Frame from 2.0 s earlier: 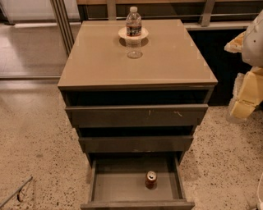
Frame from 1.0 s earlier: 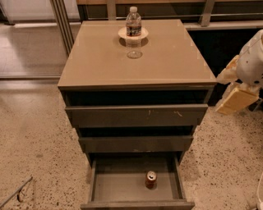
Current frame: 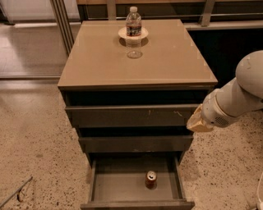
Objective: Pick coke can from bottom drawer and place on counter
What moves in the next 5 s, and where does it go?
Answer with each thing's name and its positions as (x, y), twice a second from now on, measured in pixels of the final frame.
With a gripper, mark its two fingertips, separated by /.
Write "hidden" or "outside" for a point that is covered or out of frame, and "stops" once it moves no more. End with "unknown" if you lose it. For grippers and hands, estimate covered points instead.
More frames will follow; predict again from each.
yellow-fingered robot gripper: (187, 124)/(187, 128) (188, 130)/(188, 134) (188, 146)/(188, 150) (186, 162)/(186, 165) (182, 167)/(182, 170) (181, 172)/(182, 176) (181, 176)/(181, 180) (178, 179)/(178, 181) (177, 179)/(178, 182) (173, 178)/(173, 184) (170, 176)/(169, 187)

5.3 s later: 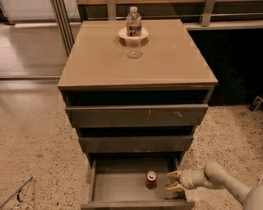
red coke can: (151, 180) (151, 180) (151, 180) (151, 180) (151, 180) (152, 179) (153, 178) (153, 170) (152, 161) (153, 160) (155, 157)
yellow-fingered robot gripper: (167, 175)/(166, 188) (164, 169)/(164, 192) (159, 166)/(159, 191) (153, 165)/(153, 188) (148, 168)/(149, 186) (148, 170)/(149, 185) (149, 169)/(150, 183) (150, 160)/(149, 174) (149, 151)/(148, 166) (149, 150)/(148, 165) (150, 147)/(150, 162)

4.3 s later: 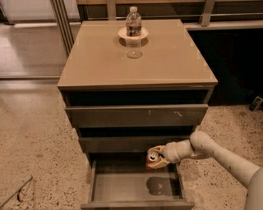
red coke can: (152, 161) (154, 158) (155, 153) (156, 145) (157, 141) (158, 118) (160, 104) (161, 93) (161, 78) (159, 65) (157, 61)
yellow-fingered robot gripper: (148, 151)/(148, 166) (150, 148)/(149, 163) (151, 141)/(150, 158) (151, 131)/(149, 151) (152, 128)/(150, 148) (154, 102)/(150, 123) (157, 87)/(151, 108) (159, 75)/(152, 95) (159, 60)/(152, 78) (158, 48)/(151, 64) (156, 45)/(149, 60)

